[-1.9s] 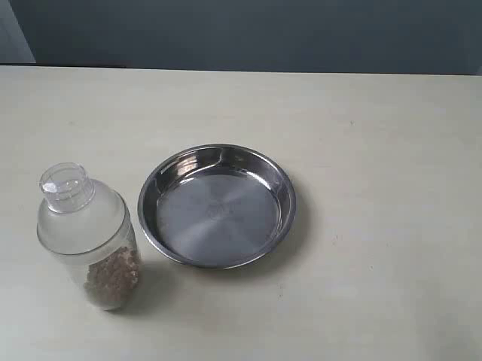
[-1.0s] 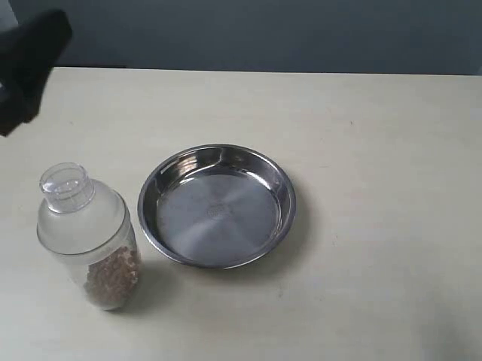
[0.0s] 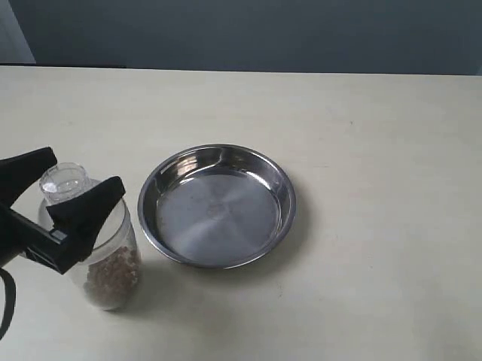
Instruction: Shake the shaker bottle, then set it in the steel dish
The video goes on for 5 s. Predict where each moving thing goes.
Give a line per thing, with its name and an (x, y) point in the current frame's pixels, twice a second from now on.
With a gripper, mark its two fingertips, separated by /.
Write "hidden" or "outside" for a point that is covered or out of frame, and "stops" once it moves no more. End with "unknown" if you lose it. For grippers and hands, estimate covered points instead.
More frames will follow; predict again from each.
clear shaker bottle with grains: (90, 238) (91, 235) (92, 227) (92, 218) (95, 220) (94, 214) (93, 163) (101, 79) (182, 115) (209, 136) (195, 135)
robot's left gripper: (38, 146)/(102, 169) (62, 169)/(121, 190) (79, 198)/(135, 216) (78, 205)/(135, 220) (83, 207)/(131, 220) (88, 205)/(136, 224) (75, 174)/(127, 191) (133, 83)/(188, 104) (162, 112)/(217, 133) (178, 126)/(230, 149) (181, 136)/(234, 152)

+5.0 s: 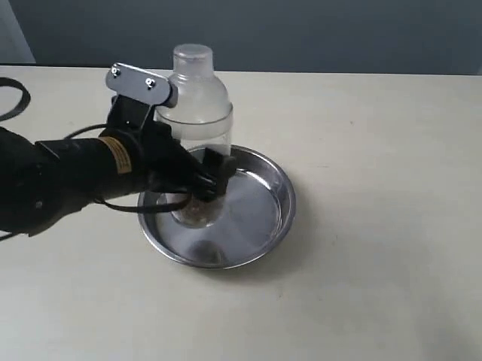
clear shaker bottle with grains: (195, 135) (217, 29) (224, 110) (234, 97) (233, 60) (224, 47) (223, 35) (227, 23) (232, 52) (225, 93) (227, 133)
robot's left gripper: (181, 136)/(234, 152) (199, 31)/(265, 50) (211, 82)/(270, 105) (210, 104)/(266, 128) (203, 140)/(256, 170) (199, 124)/(255, 150) (211, 98)/(270, 126) (210, 39)/(278, 68) (216, 10)/(289, 43) (197, 19)/(269, 49) (206, 40)/(274, 69)

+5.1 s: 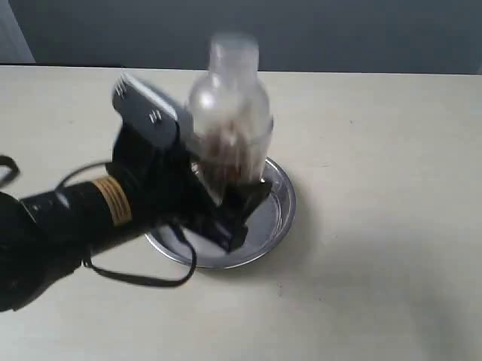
clear shaker bottle with grains: (227, 141) (220, 154) (212, 156) (220, 31) (219, 44) (214, 91) (209, 138) (202, 161) (197, 0) (202, 0) (204, 0)
robot's left gripper: (207, 136)/(262, 168) (200, 148)/(253, 180) (198, 137)/(251, 165) (209, 76)/(270, 109) (213, 119)/(269, 148) (194, 153)/(246, 180) (191, 122)/(247, 148) outside outside (194, 16)/(262, 44) (200, 105)/(256, 129)

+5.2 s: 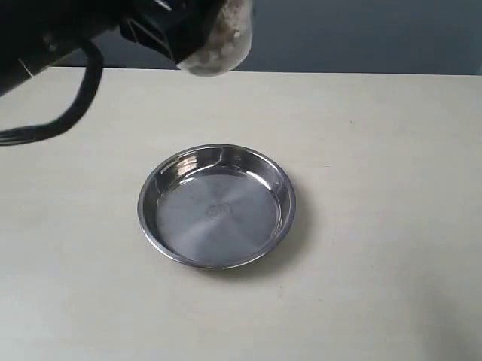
clear shaker bottle with grains: (205, 0) (211, 80) (220, 124) (221, 140) (221, 151) (217, 158) stops
robot's left gripper: outside (191, 76)/(247, 99) (203, 107)/(254, 127) (203, 125)/(252, 145) (203, 141)/(250, 163) (200, 138)/(250, 166) (198, 130)/(248, 160) (185, 78)/(242, 112) (133, 14)/(142, 19) (51, 36)/(51, 36) outside

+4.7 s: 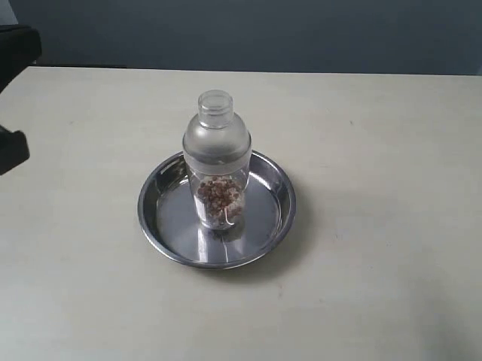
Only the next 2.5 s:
robot's left gripper: (15, 27)/(16, 27) outside outside outside stops

